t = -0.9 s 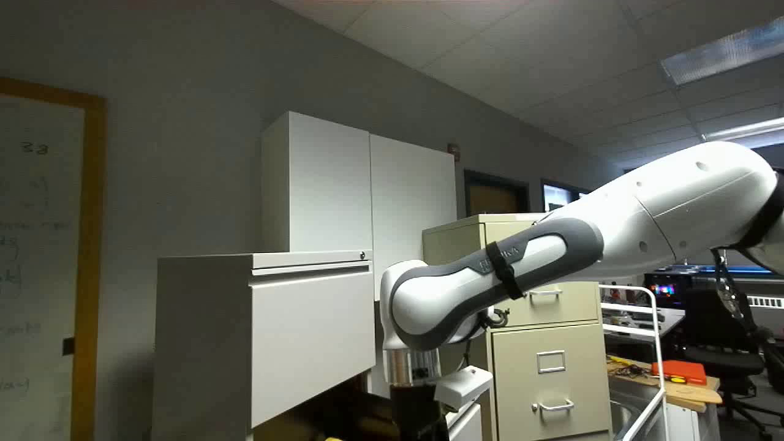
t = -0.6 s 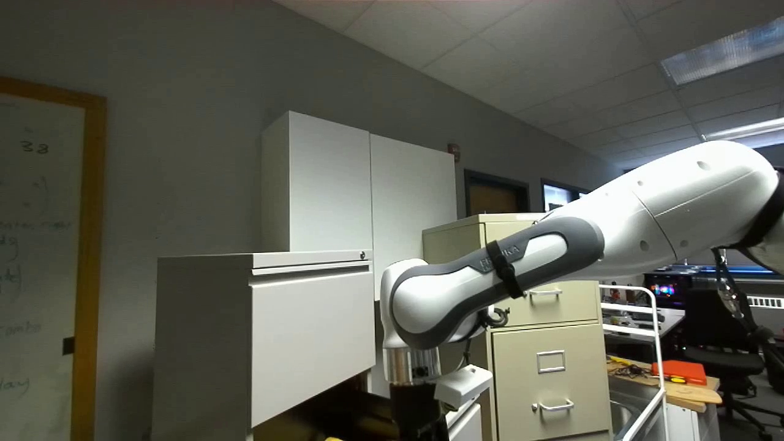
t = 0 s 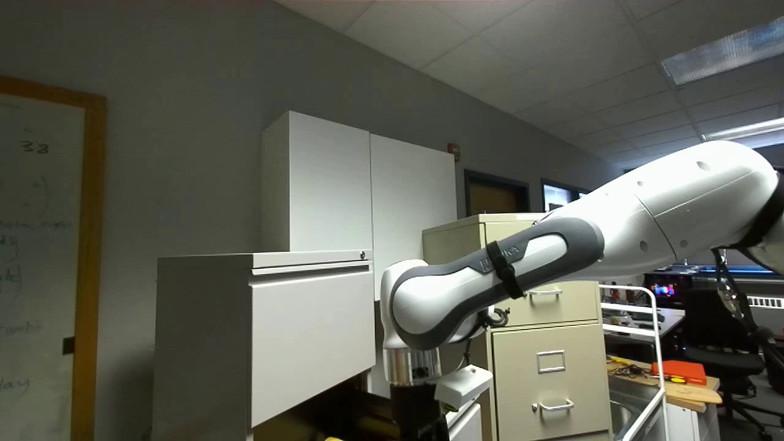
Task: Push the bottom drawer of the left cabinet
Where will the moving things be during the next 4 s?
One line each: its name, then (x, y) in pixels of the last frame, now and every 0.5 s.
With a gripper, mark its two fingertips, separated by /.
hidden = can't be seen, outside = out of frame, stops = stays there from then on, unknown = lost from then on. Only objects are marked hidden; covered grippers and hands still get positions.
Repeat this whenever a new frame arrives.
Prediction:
light gray cabinet drawer: (368, 419) (368, 419) (368, 419) (368, 419) (368, 419) (358, 419) (348, 419) (338, 420) (327, 420)
gripper: outside outside outside outside outside outside (385, 412)/(385, 412) (360, 407)/(359, 406) (337, 404)/(337, 403)

